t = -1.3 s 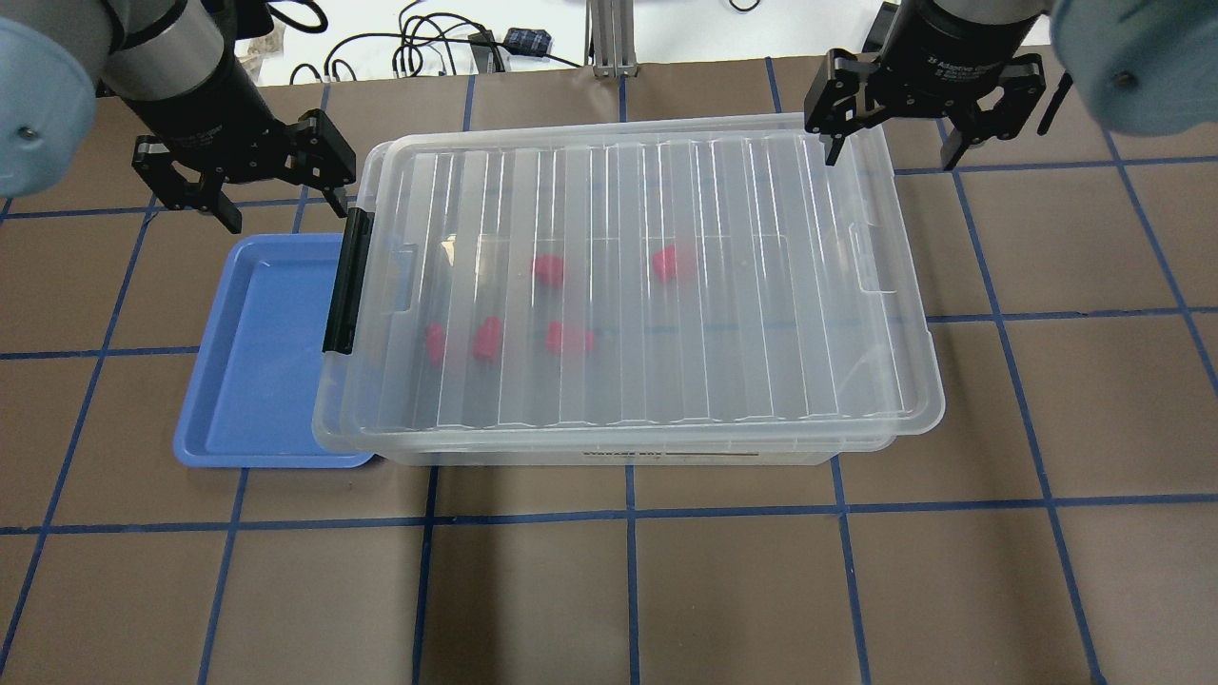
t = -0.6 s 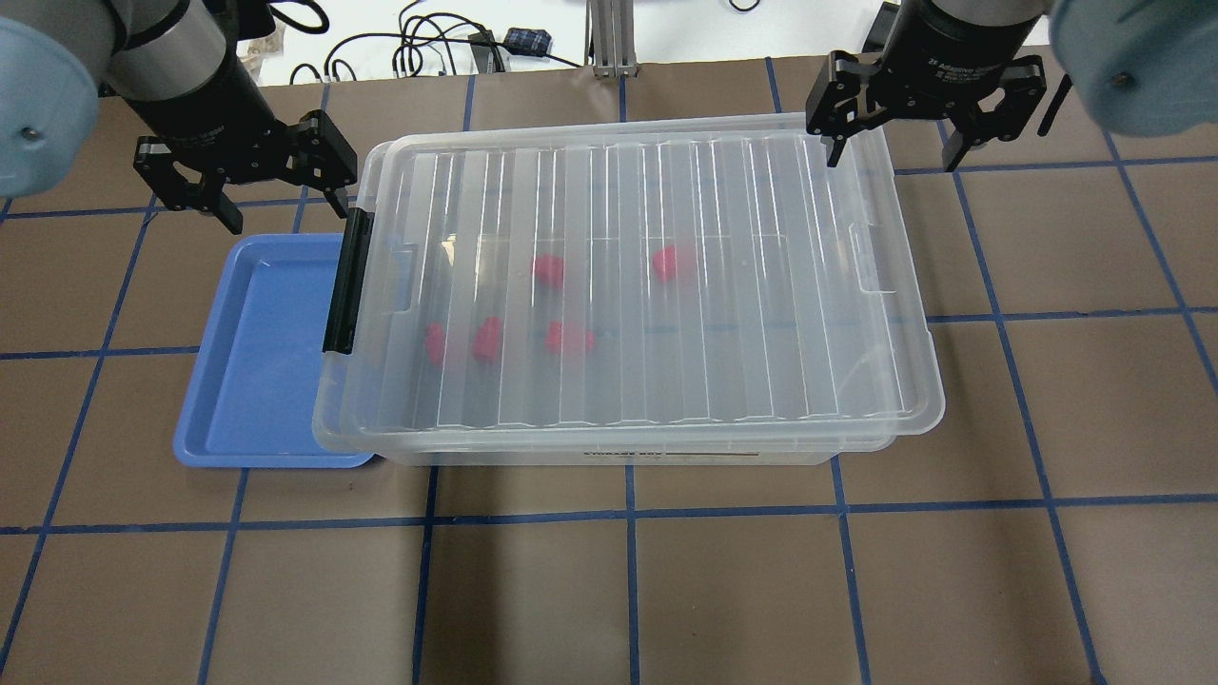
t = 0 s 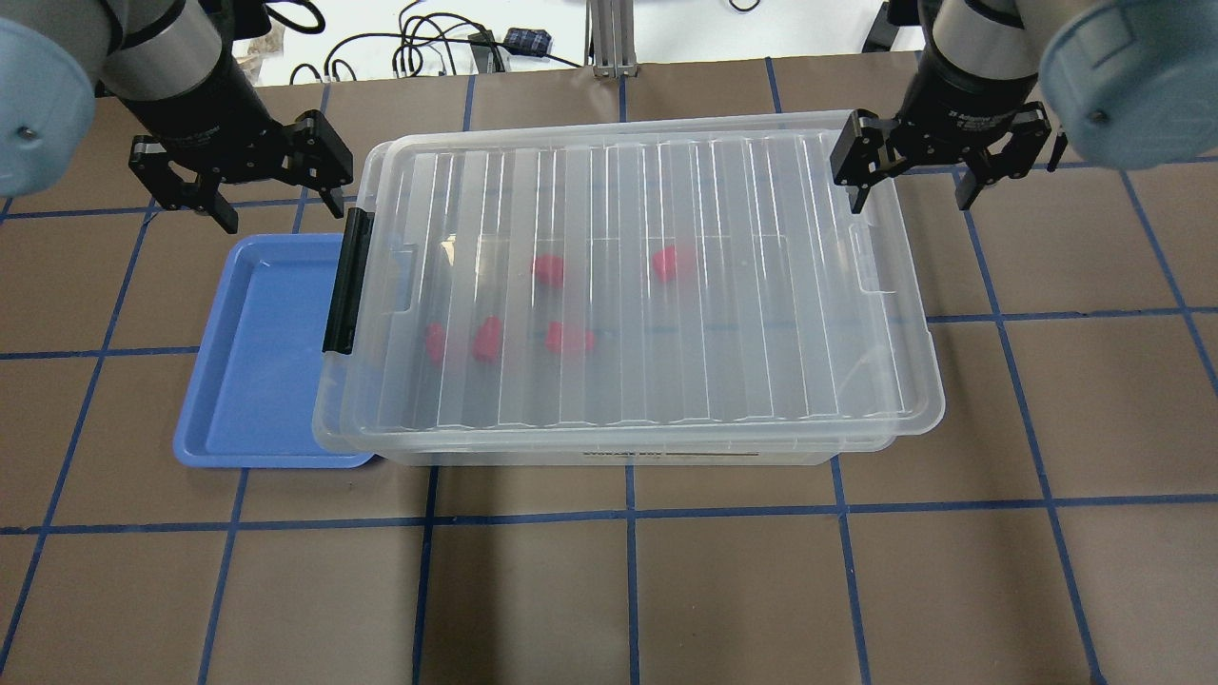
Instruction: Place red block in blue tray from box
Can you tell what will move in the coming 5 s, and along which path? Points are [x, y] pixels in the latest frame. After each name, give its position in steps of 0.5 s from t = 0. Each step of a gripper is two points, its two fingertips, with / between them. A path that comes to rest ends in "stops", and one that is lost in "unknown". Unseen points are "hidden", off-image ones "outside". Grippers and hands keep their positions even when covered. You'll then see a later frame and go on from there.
clear plastic lid: [639, 280] [647, 279] [654, 278] [662, 278] [691, 277] [715, 276] [734, 274] [753, 273] [770, 272] [779, 270] [788, 268]
robot's left gripper: [240, 225]/[337, 210] [239, 226]/[335, 211] [241, 225]/[337, 209] [240, 230]/[337, 215] [236, 231]/[332, 216] [244, 232]/[339, 217] [259, 232]/[351, 226] [281, 238]/[368, 239] [312, 255]/[395, 259] [347, 277]/[425, 281] [368, 290]/[442, 297]
robot's right gripper: [857, 204]/[955, 202] [876, 257]/[961, 253] [879, 266]/[960, 260] [905, 263]/[987, 257] [939, 261]/[1020, 253] [965, 258]/[1047, 250] [988, 255]/[1071, 247] [1007, 250]/[1089, 241] [1021, 250]/[1104, 241] [1031, 245]/[1115, 237] [1041, 233]/[1126, 224]

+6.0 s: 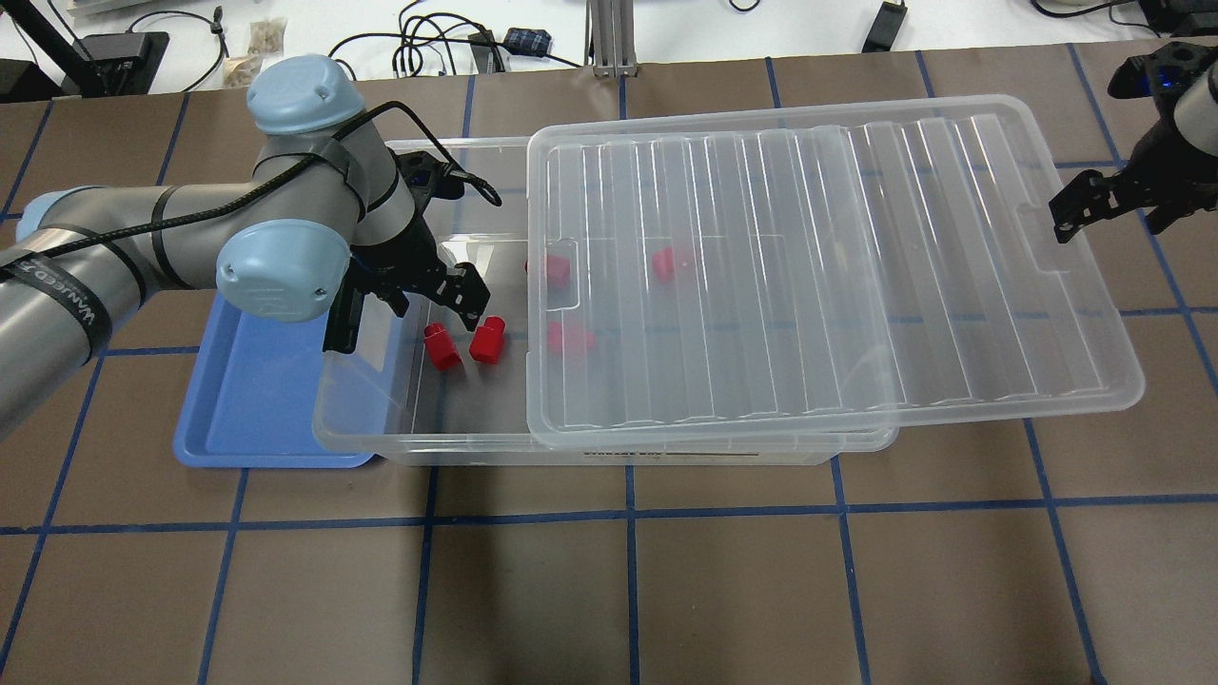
red block: [487, 341] [483, 341] [483, 341] [483, 341] [483, 341] [483, 342] [480, 342] [474, 328] [453, 301] [381, 251] [277, 242]
robot's left gripper: [408, 312]/[472, 324] [419, 312]/[479, 325] [430, 320]/[489, 332] [437, 323]/[495, 335] [445, 320]/[499, 332] [459, 326]/[510, 338] [471, 332]/[501, 340] [475, 325]/[493, 330] [454, 296]/[473, 300] [392, 234]/[415, 236] [249, 223]/[273, 220]
robot's right gripper: [1063, 234]/[1148, 226] [1078, 235]/[1165, 229] [1085, 229]/[1173, 223] [1113, 194]/[1207, 187] [1161, 151]/outside [1138, 147]/outside [1108, 144]/outside [981, 143]/[1093, 144] [876, 155]/[986, 162] [867, 159]/[977, 166] [865, 160]/[975, 167]

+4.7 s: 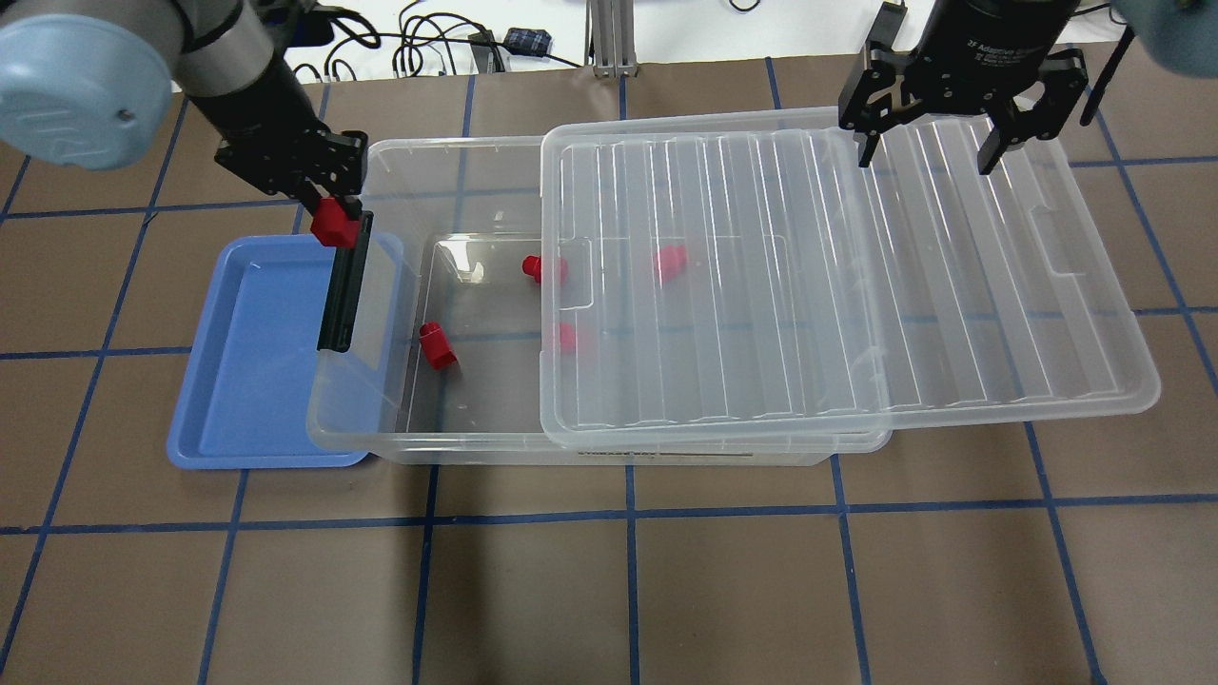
red block: [335, 225] [222, 259] [237, 295] [264, 325] [281, 332] stops
robot's left gripper: [325, 214]/[349, 214] [208, 250]/[230, 246] [232, 296]/[251, 293] [259, 323]/[279, 319] [234, 314]/[283, 306] [150, 256]/[224, 244] [116, 227]/[205, 215] [198, 250]/[291, 237] [241, 285]/[336, 270] [251, 289]/[345, 275] [251, 288]/[345, 274]
robot's right gripper: [866, 160]/[976, 167] [864, 160]/[973, 168] [865, 161]/[974, 169] [865, 161]/[974, 169] [866, 161]/[975, 168] [927, 152]/[1037, 151] [1078, 153]/[1187, 143] [1183, 180]/outside [1147, 230]/outside [1124, 242]/[1204, 233] [1104, 242]/[1185, 235]

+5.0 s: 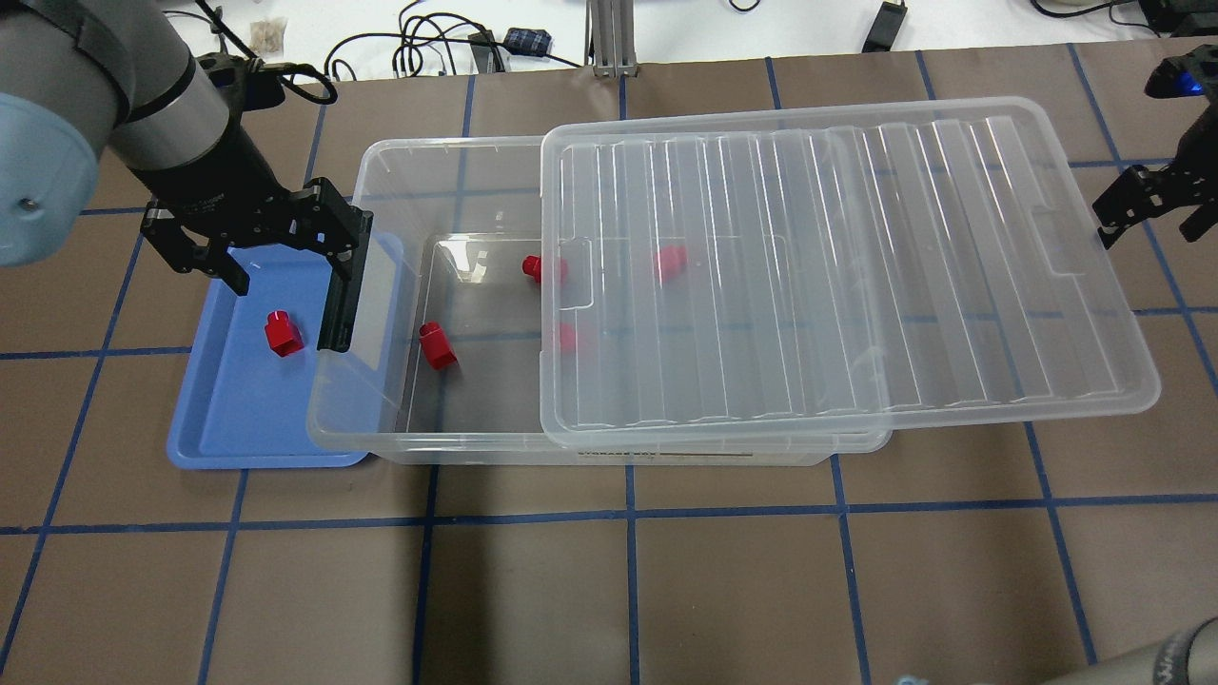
clear plastic lid: [822, 268] [807, 268] [794, 267] [782, 270] [768, 273] [751, 276] [733, 276] [707, 276] [686, 276] [661, 278] [648, 278]
robot's right gripper: [1103, 242]/[1184, 235] [1083, 238]/[1165, 232] [1073, 237]/[1154, 230] [1062, 246]/[1144, 240] [1052, 247]/[1135, 240] [1030, 243]/[1113, 237] [1012, 242]/[1095, 236] [980, 244]/[1063, 239] [960, 244]/[1043, 240] [932, 244]/[1015, 241] [921, 243]/[1004, 241]

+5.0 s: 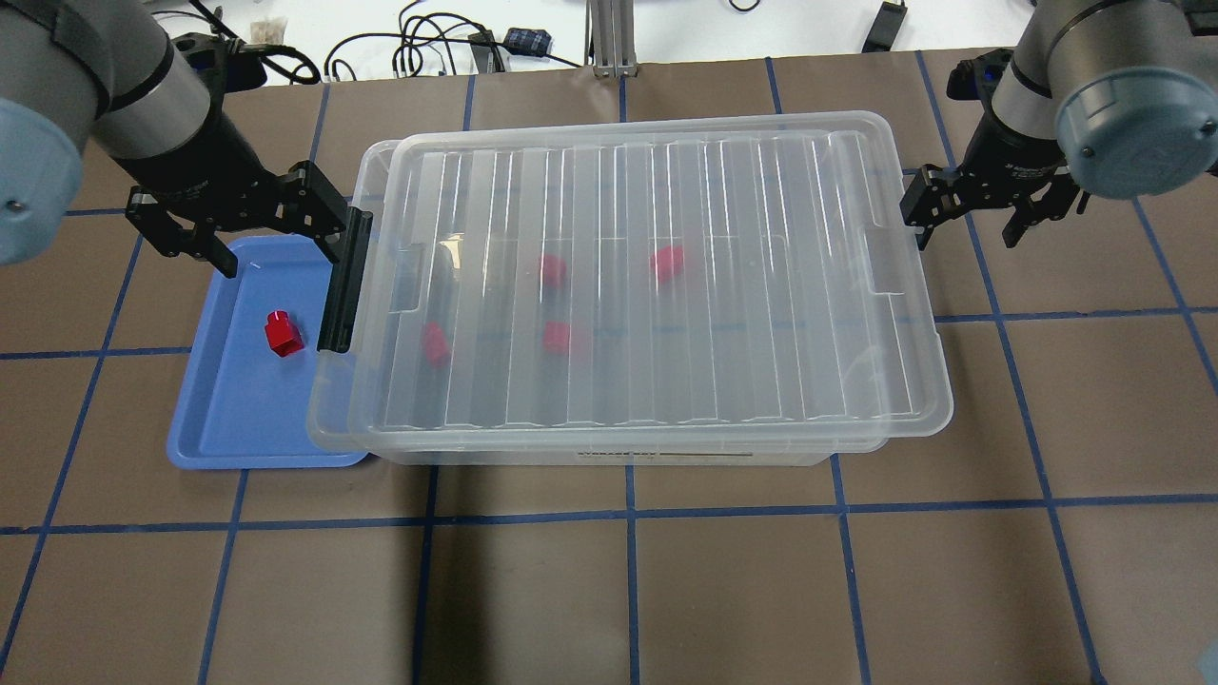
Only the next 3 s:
robot's right gripper: [921, 243]/[1004, 241] [916, 242]/[999, 241] [910, 241]/[992, 240] [929, 200]/[1017, 197] [960, 163]/[1062, 160] [893, 166]/[1000, 167] [853, 177]/[959, 180]

